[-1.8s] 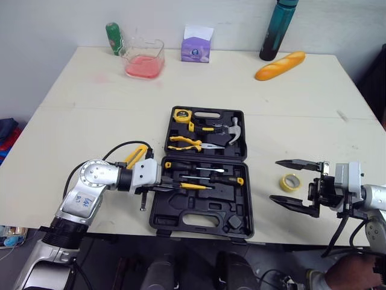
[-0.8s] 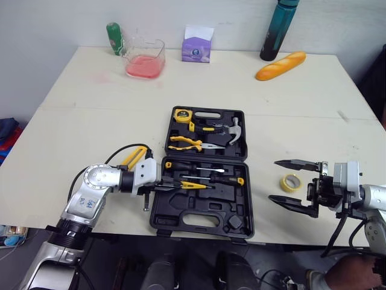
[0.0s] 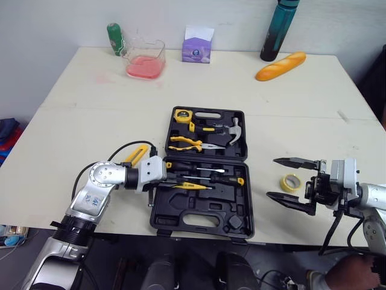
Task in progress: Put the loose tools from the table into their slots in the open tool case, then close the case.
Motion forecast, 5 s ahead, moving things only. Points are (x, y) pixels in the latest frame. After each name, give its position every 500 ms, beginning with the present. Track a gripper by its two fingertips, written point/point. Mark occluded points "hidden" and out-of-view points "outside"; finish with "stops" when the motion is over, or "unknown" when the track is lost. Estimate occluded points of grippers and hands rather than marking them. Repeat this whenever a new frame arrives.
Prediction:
yellow voltage tester pen: (186, 185) (182, 185) (177, 187) (173, 188) (174, 188) (177, 187) (177, 187) (179, 186) (180, 186) stops
yellow utility knife: (127, 165) (124, 166) (118, 169) (113, 172) (115, 171) (119, 168) (118, 168) (120, 168) (142, 175) (169, 184) (197, 193)
yellow tape roll: (290, 182) (286, 181) (282, 179) (278, 177) (280, 178) (282, 179) (282, 179) (284, 180) (286, 180) stops
black plastic tool case: (203, 175) (200, 174) (196, 175) (192, 175) (194, 175) (196, 175) (196, 175) (197, 175) stops
left gripper: (184, 179)/(183, 183) (147, 155)/(150, 168) (30, 143)/(55, 163) (6, 162)/(35, 179) (31, 164)/(57, 177) (71, 168)/(93, 181) (99, 166)/(118, 179) (114, 162)/(128, 174) (138, 168)/(145, 181) (165, 176)/(166, 192) (193, 185)/(186, 203)
right gripper: (273, 160)/(266, 193) (318, 130)/(305, 161) (359, 131)/(368, 160) (367, 141)/(385, 115) (324, 110)/(314, 126) (270, 120)/(261, 154) (250, 145)/(248, 182) (247, 151)/(245, 189) (257, 154)/(254, 191) (269, 157)/(266, 193) (281, 159)/(278, 195)

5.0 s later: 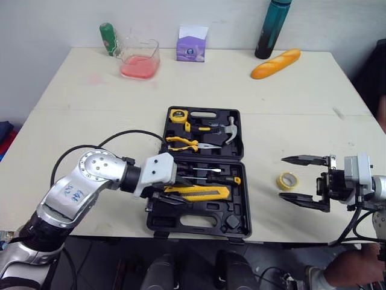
yellow voltage tester pen: (182, 185) (184, 185) (185, 186) (184, 189) (184, 190) (185, 190) (184, 190) (184, 191) (183, 191) (181, 192) (176, 193)
yellow utility knife: (197, 193) (197, 196) (197, 200) (197, 205) (198, 209) (200, 209) (200, 209) (199, 209) (199, 210) (197, 210) (194, 211)
left gripper: (193, 185)/(186, 203) (194, 186)/(193, 205) (197, 187)/(198, 208) (203, 187)/(197, 213) (206, 184)/(197, 214) (203, 186)/(199, 206) (207, 205)/(204, 209) (204, 199)/(200, 204) (200, 193)/(196, 199) (160, 180)/(163, 190) (65, 157)/(85, 175)
right gripper: (281, 159)/(278, 195) (277, 160)/(274, 196) (276, 162)/(272, 198) (278, 165)/(275, 201) (281, 166)/(278, 202) (286, 167)/(280, 203) (288, 177)/(280, 212) (291, 175)/(283, 209) (295, 173)/(286, 206) (316, 160)/(303, 190) (362, 129)/(342, 157)

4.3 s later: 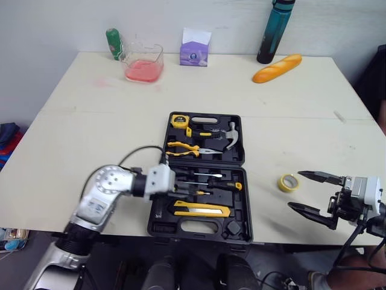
yellow voltage tester pen: (183, 192) (178, 192) stops
yellow tape roll: (289, 183) (284, 180) (282, 179) (282, 179) (282, 179) (280, 178) (281, 178) (281, 178) (281, 178) (276, 181) (253, 196)
black plastic tool case: (201, 179) (197, 179) (195, 179) stops
left gripper: (198, 189)/(194, 196) (103, 166)/(116, 181) (61, 153)/(82, 175) (98, 155)/(112, 182) (137, 157)/(145, 189) (176, 160)/(182, 198) (186, 165)/(192, 202) (188, 167)/(194, 205) (188, 168)/(194, 206) (188, 170)/(194, 208) (184, 175)/(188, 214)
right gripper: (297, 172)/(287, 204) (344, 141)/(327, 170) (363, 124)/(344, 152) (341, 128)/(327, 155) (321, 139)/(313, 167) (305, 171)/(306, 200) (287, 171)/(288, 199) (276, 175)/(278, 202) (279, 176)/(281, 198) (274, 181)/(275, 190) (253, 196)/(255, 206)

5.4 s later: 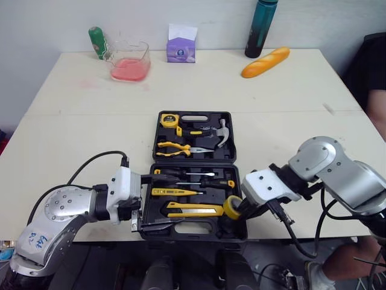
yellow tape roll: (234, 207) (234, 213) (234, 219) (233, 224) (236, 225) (235, 225) (236, 224) (235, 226) stops
left gripper: (180, 179)/(184, 219) (179, 179)/(183, 219) (177, 179)/(182, 218) (176, 179)/(182, 217) (176, 178)/(182, 215) (173, 179)/(180, 215) (173, 178)/(180, 214) (170, 177)/(177, 214) (166, 179)/(172, 217) (169, 187)/(171, 228) (171, 191)/(173, 233)
right gripper: (236, 209)/(238, 219) (236, 214)/(239, 224) (236, 219)/(240, 230) (235, 222)/(239, 233) (236, 223)/(241, 234) (236, 223)/(241, 234) (232, 220)/(256, 257) (236, 209)/(259, 248) (244, 207)/(257, 234) (240, 224)/(241, 228) (228, 227)/(230, 231)

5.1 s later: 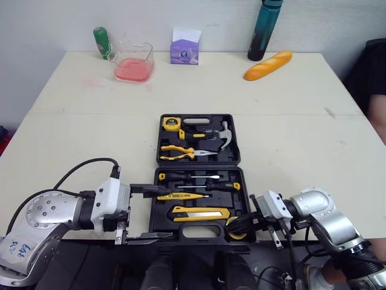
yellow voltage tester pen: (182, 196) (182, 197) (182, 197) (182, 197) (182, 197) (180, 194) (178, 190) (175, 186) stops
yellow utility knife: (198, 213) (199, 214) (199, 215) (200, 215) (199, 215) (197, 212) (194, 207) (192, 202) stops
yellow tape roll: (238, 228) (238, 230) (238, 230) (239, 230) (238, 230) (235, 228) (231, 221) (229, 214) stops
black plastic tool case: (201, 182) (202, 184) (202, 184) (202, 183) (201, 183) (199, 181) (196, 176) (194, 172) stops
left gripper: (171, 191)/(173, 234) (169, 193)/(171, 234) (165, 188)/(168, 229) (140, 173)/(145, 190) (144, 168)/(146, 173) (155, 163)/(156, 165) (153, 159)/(155, 162) (147, 156)/(148, 159) (150, 142)/(150, 145) (154, 137)/(154, 140) (162, 142)/(162, 145)
right gripper: (226, 227)/(228, 231) (227, 230)/(229, 233) (230, 226)/(232, 229) (255, 182)/(255, 186) (248, 169)/(248, 172) (239, 166)/(240, 170) (236, 162)/(237, 165) (233, 155)/(234, 158) (230, 144)/(231, 147) (226, 139)/(226, 142) (223, 140)/(224, 143)

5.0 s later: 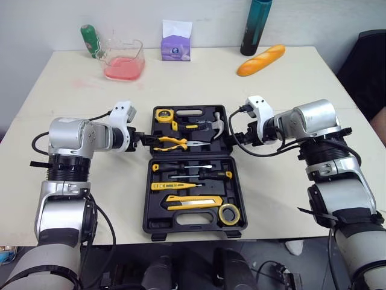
black plastic tool case: (193, 172) (193, 172) (193, 171) (193, 169) (194, 168) (194, 166) (194, 166) (196, 166) stops
left gripper: (162, 142)/(162, 145) (162, 142)/(162, 145) (161, 140)/(161, 144) (152, 138)/(156, 145) (141, 135)/(151, 145) (131, 133)/(145, 146) (95, 150)/(114, 165) (79, 159)/(96, 171) (120, 150)/(122, 153) (149, 141)/(150, 143) (162, 135)/(163, 138)
right gripper: (223, 140)/(224, 143) (222, 139)/(223, 142) (223, 134)/(224, 138) (229, 135)/(227, 141) (235, 137)/(230, 147) (242, 140)/(233, 152) (277, 143)/(262, 169) (301, 166)/(285, 186) (265, 189)/(263, 194) (239, 206)/(238, 209) (233, 206)/(232, 209)

